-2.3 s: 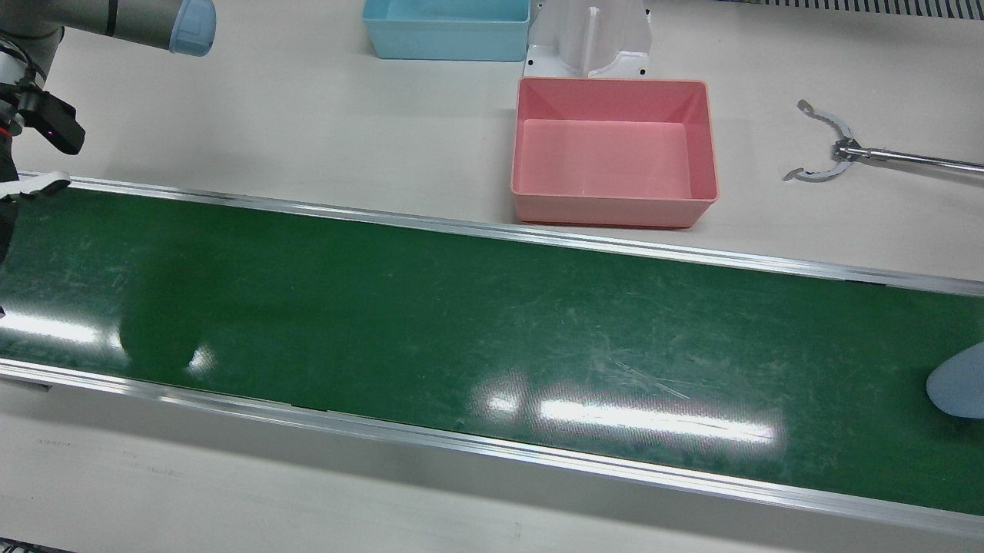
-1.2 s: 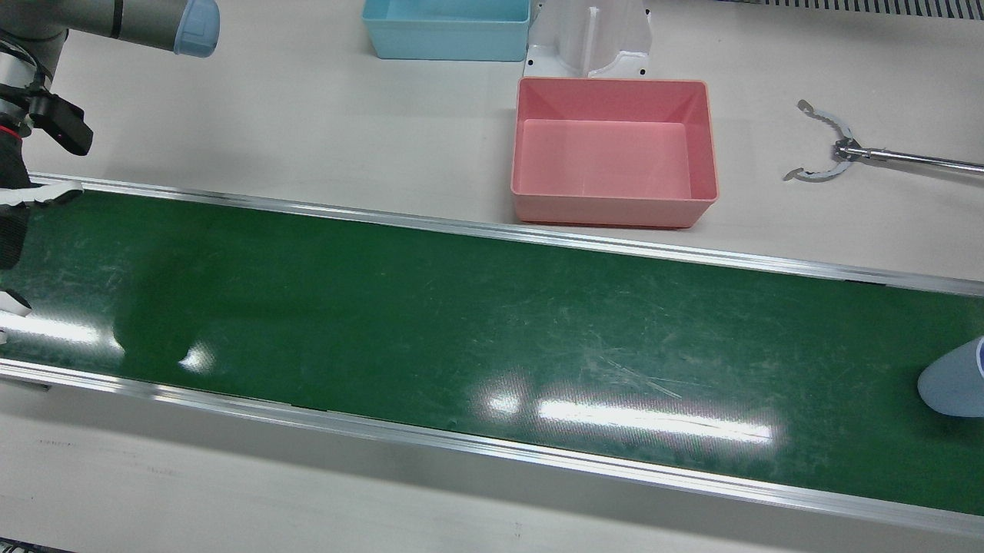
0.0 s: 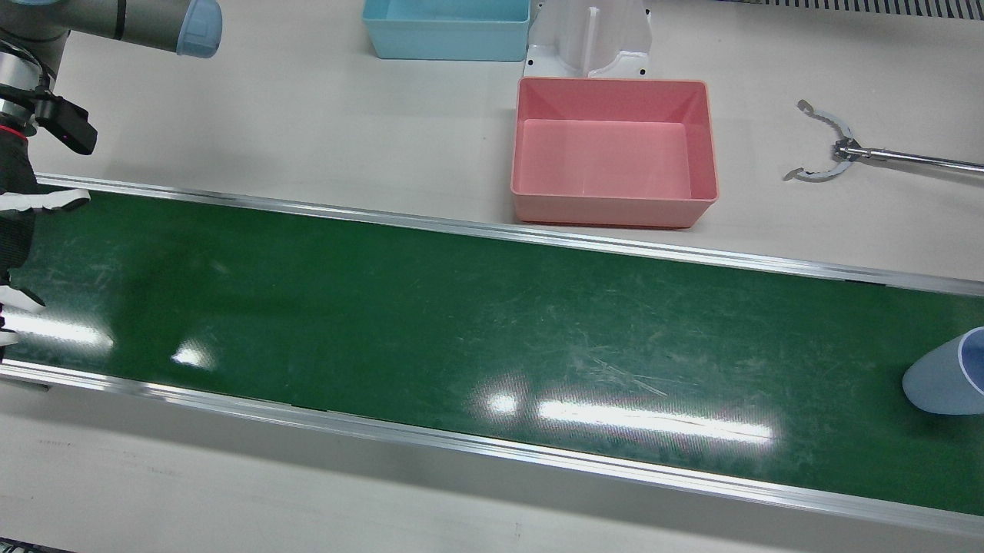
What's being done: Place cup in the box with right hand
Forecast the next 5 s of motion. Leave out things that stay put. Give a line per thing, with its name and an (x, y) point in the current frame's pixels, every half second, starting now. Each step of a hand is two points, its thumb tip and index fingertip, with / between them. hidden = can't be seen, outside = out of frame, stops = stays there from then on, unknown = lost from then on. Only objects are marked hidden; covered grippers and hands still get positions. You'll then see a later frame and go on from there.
light blue plastic cup: (964, 372) (960, 370) (957, 369) (953, 368) (949, 367) (944, 366) (938, 365) (933, 365) (927, 364) (922, 364) (918, 363)

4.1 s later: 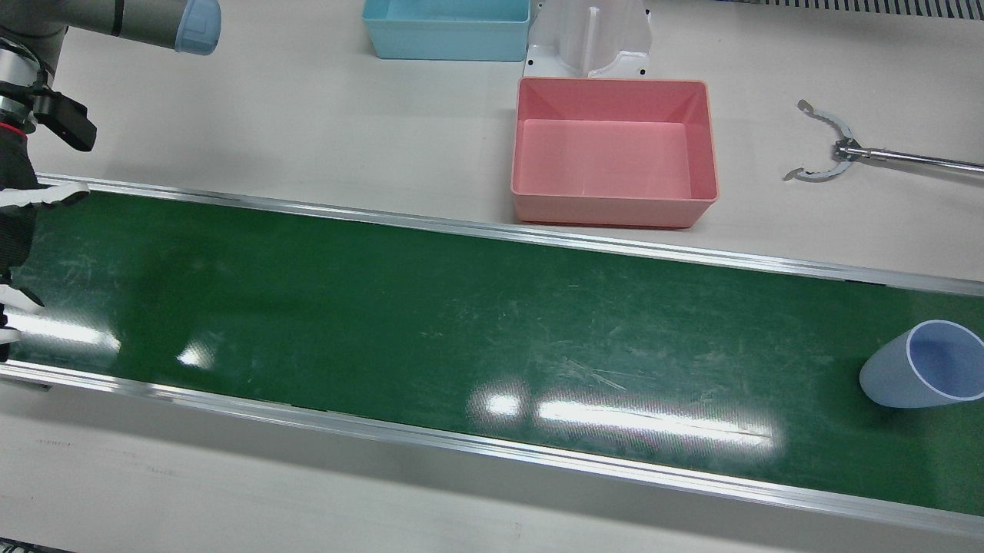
light blue plastic cup: (926, 364) (921, 363) (916, 363) (911, 362) (907, 361) (901, 360) (895, 359) (890, 359) (884, 358) (878, 357) (871, 356)

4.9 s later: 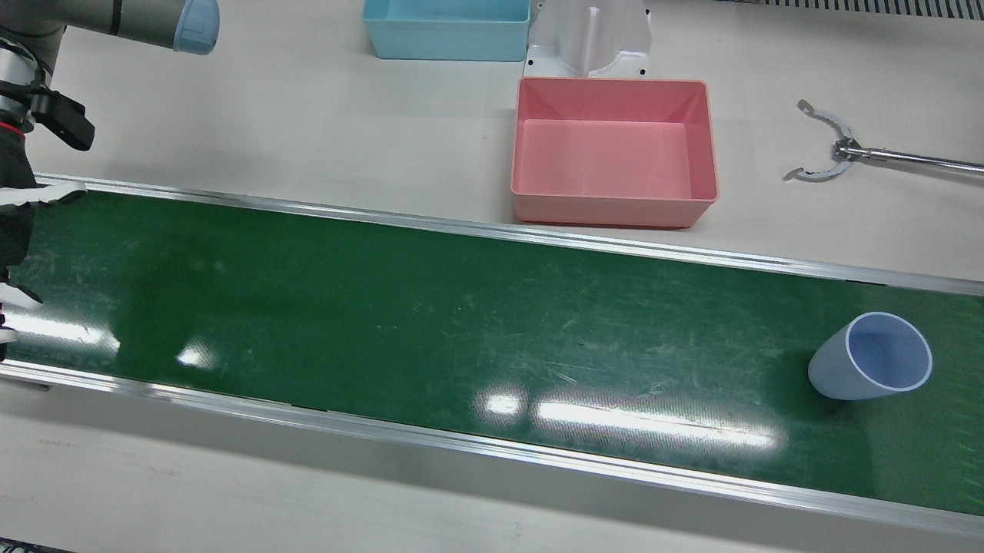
light blue plastic cup: (872, 356) (867, 356) (863, 355) (858, 355) (850, 354) (843, 353) (838, 352) (834, 350) (827, 350) (819, 349) (814, 348)

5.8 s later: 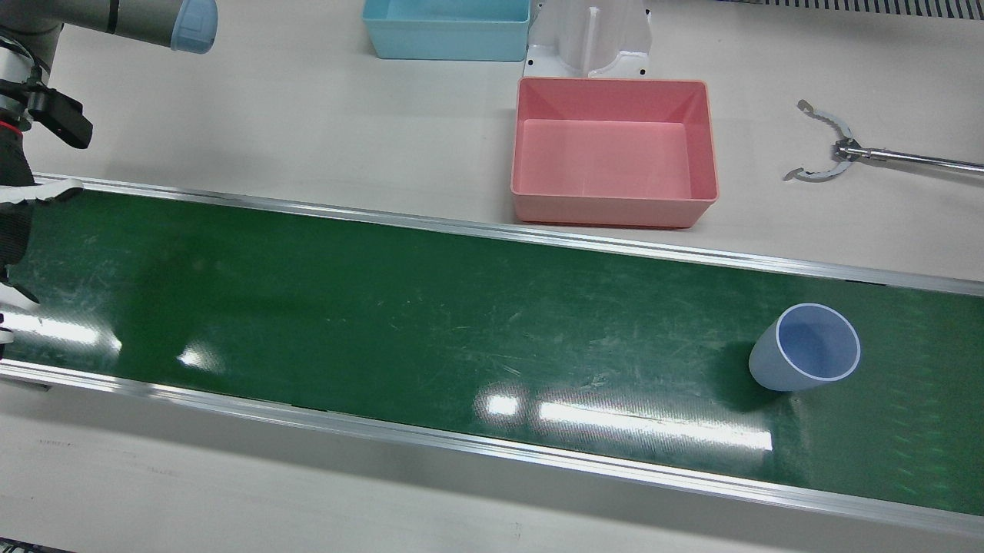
light blue plastic cup: (806, 347) (801, 346) (795, 345) (790, 344) (782, 344) (776, 343) (770, 342) (765, 341) (761, 340) (756, 339) (750, 339)

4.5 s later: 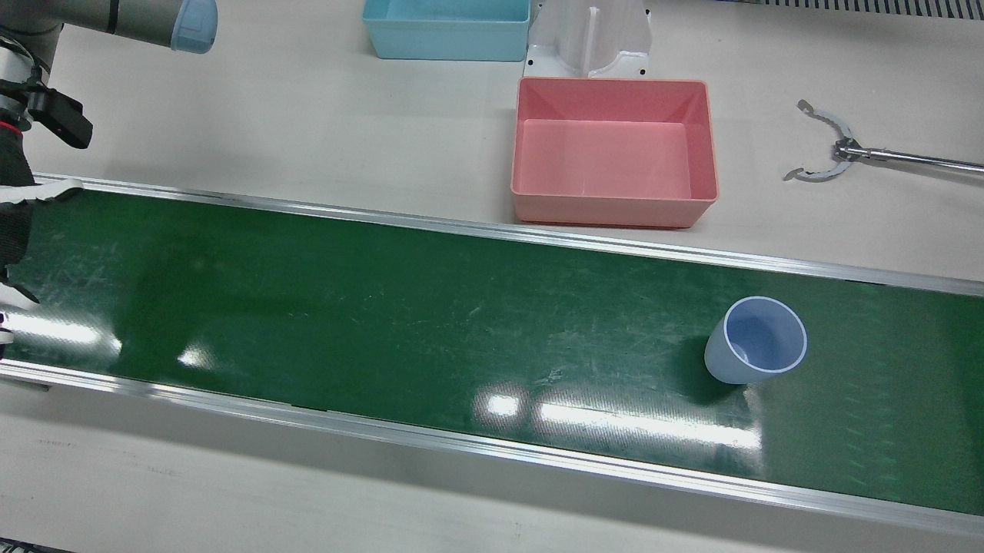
light blue plastic cup: (756, 339) (750, 339) (743, 338) (739, 337) (735, 336) (729, 336) (723, 335) (716, 334) (711, 333) (706, 333) (701, 332)
five-fingered robot hand: (81, 189)/(38, 301) (81, 189)/(38, 301) (81, 189)/(38, 301) (81, 189)/(38, 301) (82, 189)/(39, 301) (82, 190)/(39, 301) (83, 190)/(40, 301) (97, 189)/(57, 301) (100, 185)/(61, 305) (98, 181)/(60, 309) outside

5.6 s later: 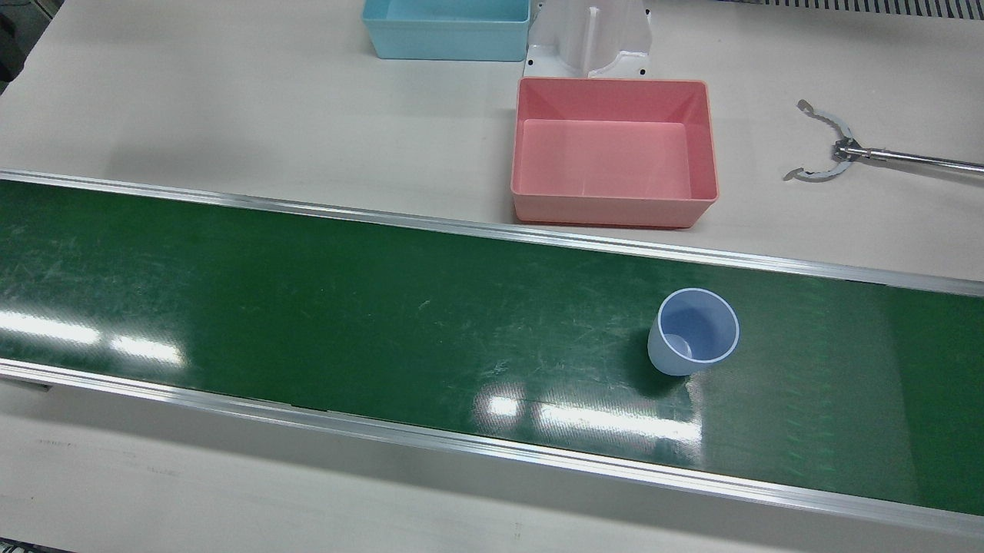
light blue plastic cup: (693, 330) (687, 329) (680, 329) (675, 328) (670, 327) (665, 326) (661, 326) (653, 325) (647, 324) (641, 323) (637, 323)

